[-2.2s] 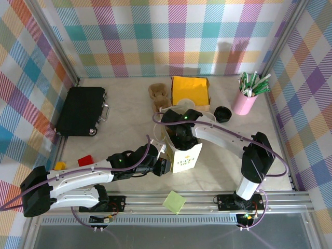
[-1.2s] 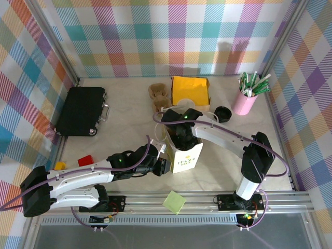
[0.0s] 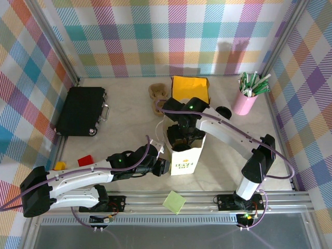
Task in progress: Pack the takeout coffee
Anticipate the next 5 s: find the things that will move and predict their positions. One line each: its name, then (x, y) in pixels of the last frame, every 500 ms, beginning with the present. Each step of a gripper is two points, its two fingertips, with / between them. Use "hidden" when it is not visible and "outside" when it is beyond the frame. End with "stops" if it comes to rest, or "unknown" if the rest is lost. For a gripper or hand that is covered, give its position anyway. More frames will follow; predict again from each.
robot's left gripper: (164, 163)/(169, 165) (164, 163)/(169, 165) (163, 163)/(168, 165) (161, 160)/(167, 162) (139, 147)/(148, 151) (113, 136)/(125, 138) (107, 122)/(123, 121) (117, 117)/(131, 117) (120, 118)/(133, 118) stops
robot's right gripper: (175, 140)/(194, 137) (174, 133)/(194, 131) (176, 123)/(196, 121) (186, 108)/(207, 107) (220, 91)/(240, 94) (242, 80)/(259, 87) (252, 76)/(265, 83) (249, 78)/(257, 82) (249, 79)/(255, 83) (248, 81)/(253, 83) (249, 81)/(252, 83)

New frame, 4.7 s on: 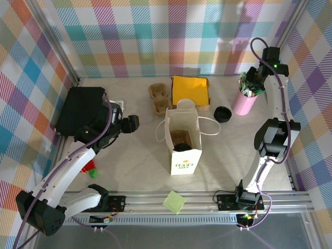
green wrapped straw: (247, 91) (247, 91) (247, 90) (248, 86) (242, 83) (212, 101) (188, 120) (185, 139) (181, 139) (176, 142) (176, 145)
robot's left gripper: (122, 120)/(135, 119) (122, 120)/(135, 119) (121, 120)/(134, 119) (119, 122)/(132, 120) (116, 125)/(128, 123) (115, 132)/(126, 130) (115, 133)/(125, 131) (116, 136)/(126, 134) stops
robot's right gripper: (249, 81)/(252, 83) (249, 82)/(251, 83) (250, 80)/(250, 80) (259, 64)/(260, 64) (252, 57)/(252, 57) (213, 72)/(213, 72) (194, 104)/(194, 104) (185, 127)/(185, 127) (184, 116)/(184, 116) (177, 104)/(186, 105) (196, 83)/(206, 85)

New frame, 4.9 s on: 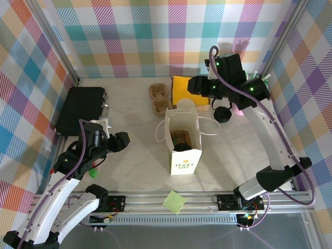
yellow napkin: (190, 91) (190, 91) (190, 91) (190, 91) (190, 91) (190, 91) (190, 91) (191, 90) (191, 89) (191, 86) (190, 82)
robot's left gripper: (117, 138)/(127, 136) (122, 133)/(132, 131) (121, 125)/(132, 123) (122, 122)/(133, 120) (122, 122)/(133, 120) (123, 122)/(133, 120) (123, 122)/(133, 120) (122, 123)/(133, 121) (122, 124)/(133, 122) (121, 124)/(131, 122) (124, 123)/(134, 121)
robot's right gripper: (190, 86)/(200, 87) (205, 79)/(216, 82) (196, 79)/(208, 82) (194, 85)/(206, 87) (191, 88)/(203, 90) (190, 89)/(202, 91) (191, 92)/(201, 93) (195, 93)/(199, 93) (197, 91)/(198, 92) (204, 72)/(204, 72) (220, 56)/(220, 56)

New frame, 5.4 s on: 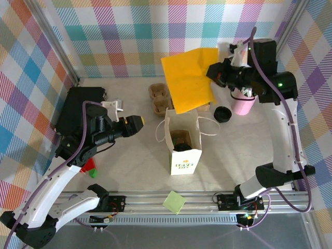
yellow napkin: (190, 79) (184, 109) (183, 124) (183, 130) (185, 133) stops
robot's left gripper: (135, 121)/(143, 120) (150, 123)/(157, 122) (158, 127)/(165, 127) (157, 130)/(165, 129) (150, 128)/(157, 128) (140, 130)/(149, 130) (131, 124)/(140, 124) (128, 120)/(140, 120) (137, 121)/(150, 120) (96, 122)/(118, 116) (81, 131)/(101, 124)
robot's right gripper: (205, 73)/(205, 74) (192, 98)/(192, 98) (184, 117)/(184, 117) (178, 128)/(179, 128) (184, 132)/(184, 132) (177, 127)/(185, 127) (183, 109)/(194, 109) (217, 103)/(232, 105) (229, 122)/(247, 127) (237, 132)/(257, 140) (234, 134)/(253, 141)

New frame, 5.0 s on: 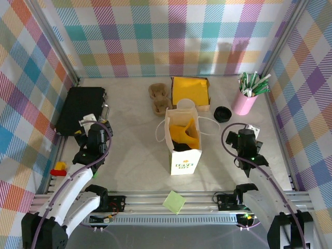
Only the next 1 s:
robot's left gripper: (81, 131)/(101, 123) (90, 135)/(108, 128) (102, 129)/(120, 126)
robot's right gripper: (234, 134)/(253, 141) (222, 128)/(240, 129) (217, 122)/(234, 121)

